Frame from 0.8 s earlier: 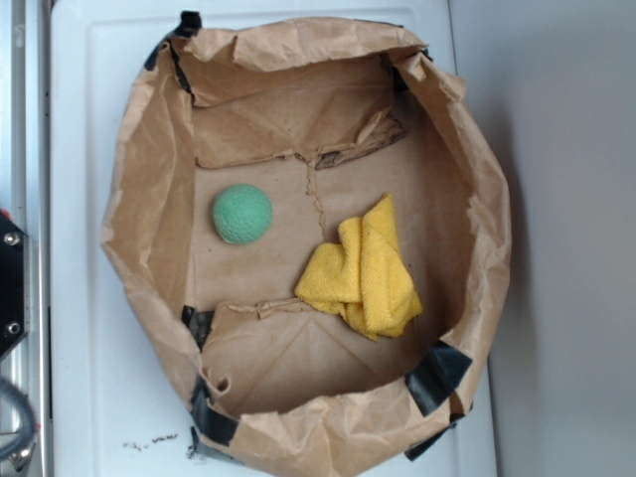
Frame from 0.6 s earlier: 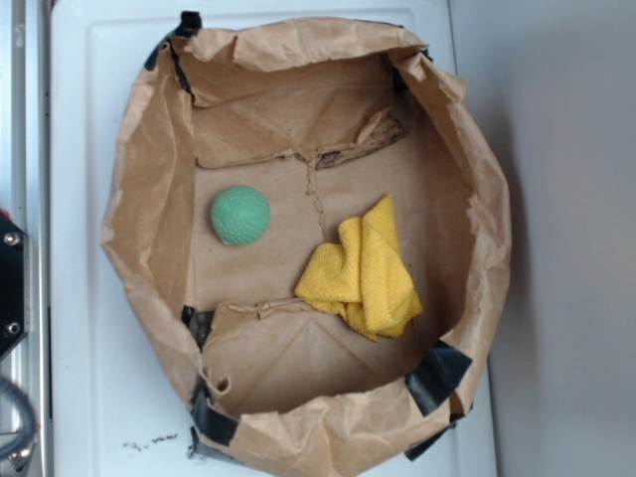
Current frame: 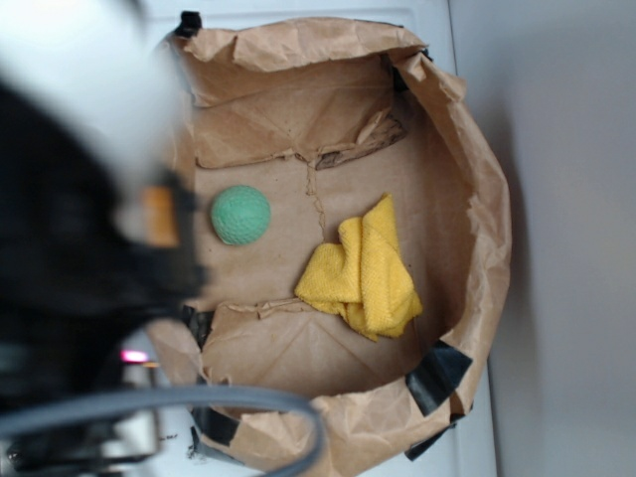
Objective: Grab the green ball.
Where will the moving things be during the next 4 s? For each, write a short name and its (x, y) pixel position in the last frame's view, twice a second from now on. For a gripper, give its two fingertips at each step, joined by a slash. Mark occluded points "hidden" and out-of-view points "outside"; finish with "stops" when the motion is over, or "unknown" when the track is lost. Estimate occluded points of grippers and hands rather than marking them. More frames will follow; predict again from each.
black robot gripper: (70, 159)/(70, 303) (197, 147)/(194, 284) (261, 143)/(258, 269) (245, 149)/(245, 262) (246, 153)/(245, 258) (248, 160)/(246, 254) (243, 170)/(241, 250) (239, 180)/(237, 247) (247, 164)/(239, 225)

